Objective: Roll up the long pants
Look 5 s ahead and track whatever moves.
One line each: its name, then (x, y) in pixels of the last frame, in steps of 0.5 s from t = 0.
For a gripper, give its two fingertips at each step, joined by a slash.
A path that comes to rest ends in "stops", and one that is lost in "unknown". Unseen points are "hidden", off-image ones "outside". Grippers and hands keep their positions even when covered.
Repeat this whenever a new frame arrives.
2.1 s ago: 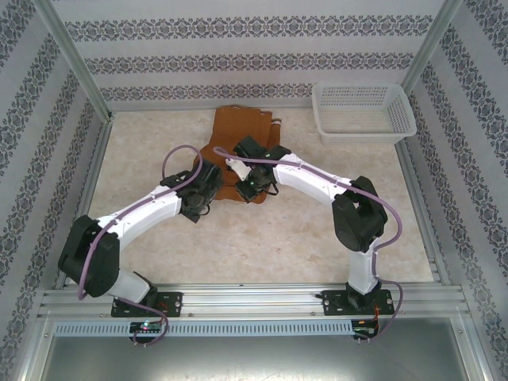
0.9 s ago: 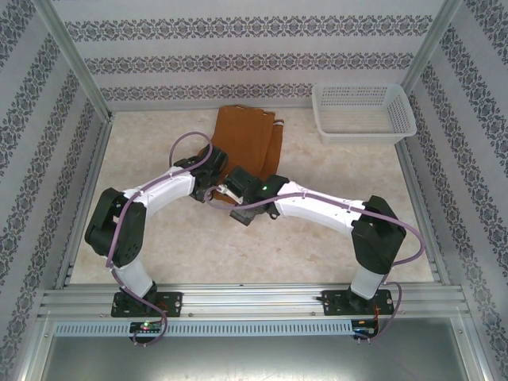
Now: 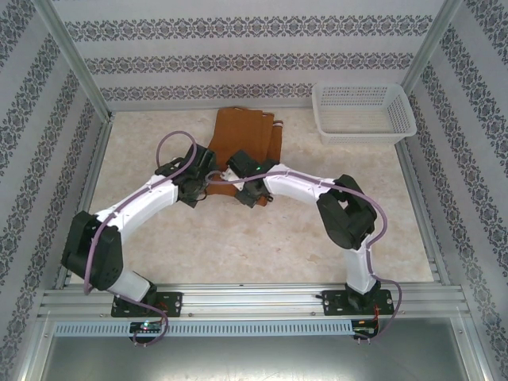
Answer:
robot's left gripper: (194, 194)/(209, 170) (205, 180)/(206, 180) (207, 184)/(215, 171) (226, 196)/(226, 196) (212, 177)/(212, 177) (213, 174)/(213, 174) (204, 172)/(204, 172) (205, 173)/(205, 173) (206, 173)/(206, 173) (197, 175)/(210, 152) (186, 193)/(201, 169)
robot's right gripper: (247, 196)/(249, 194) (243, 191)/(245, 190) (242, 199)/(244, 198) (242, 200)/(244, 199) (243, 199)/(245, 198) (241, 199)/(244, 198) (243, 203)/(257, 188) (232, 208)/(238, 187) (230, 189)/(232, 182) (225, 193)/(226, 190) (250, 183)/(251, 181)

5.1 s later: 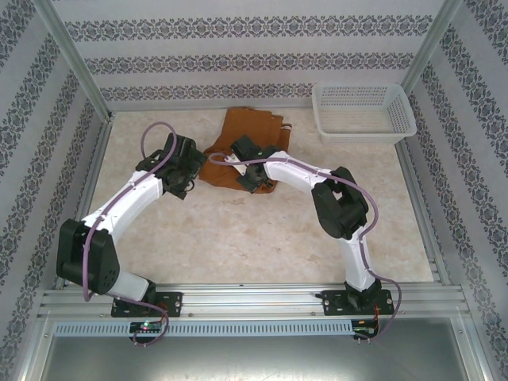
brown long pants: (249, 152) (252, 156) (256, 163) (257, 163) (259, 163) (258, 162) (259, 160) (266, 162) (271, 167) (277, 172) (283, 171)
robot's left gripper: (186, 187)/(201, 162) (197, 196)/(212, 173) (207, 197)/(222, 175) (218, 179)/(219, 177) (217, 180)/(218, 178) (217, 177)/(218, 176) (205, 182)/(220, 159) (205, 188)/(221, 165) (222, 180)/(238, 158) (240, 178)/(249, 167) (249, 172)/(252, 169)
robot's right gripper: (250, 183)/(252, 181) (244, 188)/(246, 186) (241, 191)/(243, 190) (240, 195)/(255, 185) (235, 220)/(244, 198) (243, 195)/(245, 186) (253, 191)/(254, 189) (261, 187)/(263, 186) (255, 191)/(256, 191) (257, 192)/(259, 192) (258, 207)/(279, 194)

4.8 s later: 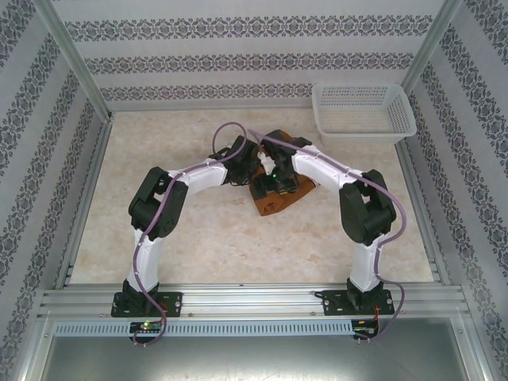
brown long pants: (283, 173) (283, 168) (279, 166) (277, 162) (281, 165) (270, 171) (267, 179) (272, 183) (280, 185) (282, 180) (284, 173)
robot's left gripper: (249, 172)/(252, 169) (249, 173)/(252, 170) (246, 175)/(248, 172) (236, 178)/(251, 157) (220, 165)/(234, 143) (224, 175)/(239, 153) (232, 170)/(248, 148) (240, 176)/(257, 156) (258, 170)/(259, 170) stops
robot's right gripper: (257, 198)/(277, 194) (254, 214)/(272, 194) (267, 201)/(272, 190) (266, 198)/(268, 196) (282, 196)/(284, 195) (257, 195)/(259, 195) (252, 203)/(254, 203) (262, 203)/(264, 203) (266, 208)/(285, 205) (252, 214)/(272, 193) (279, 207)/(286, 189)

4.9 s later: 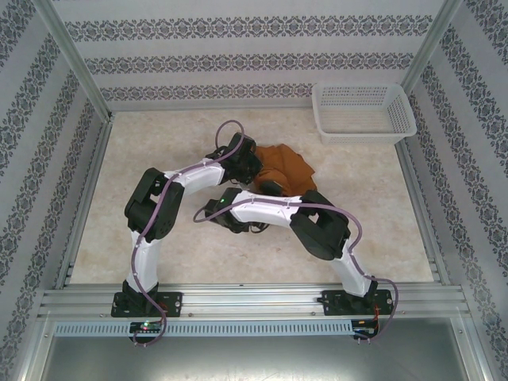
brown long pants: (283, 175) (284, 167) (275, 171) (266, 175) (260, 171) (258, 164) (268, 164) (275, 169) (274, 172) (267, 178) (266, 179)
robot's left gripper: (259, 170)/(259, 170) (259, 176)/(259, 175) (239, 179)/(255, 158) (239, 177)/(254, 156) (239, 177)/(255, 156) (238, 174)/(256, 156) (251, 167)/(270, 154) (269, 166)/(272, 164) (264, 168)/(268, 165) (257, 175)/(261, 172) (256, 176)/(261, 173)
robot's right gripper: (269, 210)/(280, 188) (300, 201)/(300, 201) (295, 202)/(297, 200) (287, 202)/(289, 202) (269, 194)/(271, 195) (265, 189)/(266, 190) (270, 187)/(271, 188) (273, 190)/(279, 195) (288, 177)/(308, 186) (283, 175)/(302, 185) (273, 165)/(288, 178)

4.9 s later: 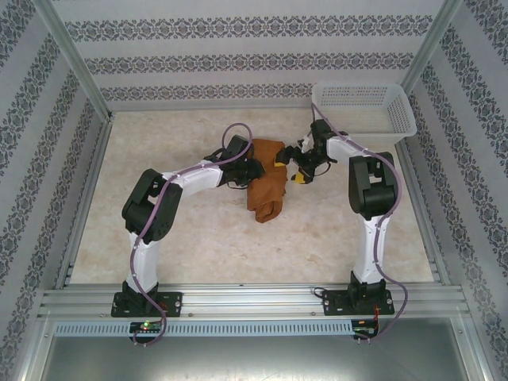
brown long pants: (267, 179) (263, 177) (256, 177) (254, 163) (253, 146) (268, 112) (299, 75) (350, 78) (383, 83) (385, 93) (374, 103)
robot's left gripper: (257, 176)/(261, 173) (251, 175)/(256, 172) (238, 178)/(261, 166) (214, 136)/(237, 120) (197, 138)/(218, 121) (195, 140)/(216, 123) (190, 142)/(210, 124) (192, 139)/(211, 121) (197, 141)/(215, 122) stops
robot's right gripper: (275, 166)/(290, 179) (263, 167)/(267, 171) (259, 165)/(260, 166) (264, 151)/(265, 153) (268, 137)/(268, 139) (278, 90)/(277, 92) (329, 67)/(327, 68) (390, 68)/(388, 70) (407, 95)/(405, 96) (408, 92)/(406, 94) (395, 101)/(393, 102)

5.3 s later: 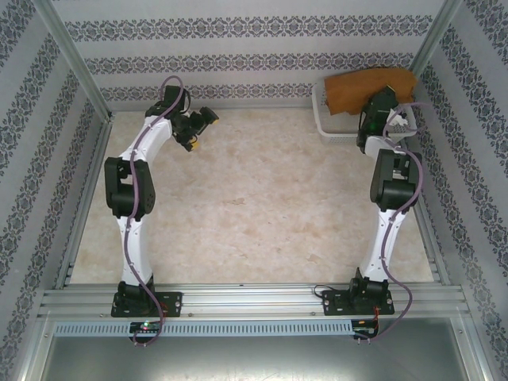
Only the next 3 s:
brown long pants: (369, 90) (364, 98) (367, 102) (368, 104) stops
robot's left gripper: (198, 142)/(214, 123) (199, 147)/(215, 128) (200, 156)/(215, 136) (198, 160)/(213, 139) (152, 152)/(178, 141) (137, 181)/(165, 175) (152, 184)/(178, 184)
robot's right gripper: (388, 88)/(386, 89) (385, 100)/(376, 106) (404, 76)/(386, 100) (398, 76)/(391, 107) (328, 143)/(358, 149) (331, 175)/(359, 177) (335, 174)/(363, 177)

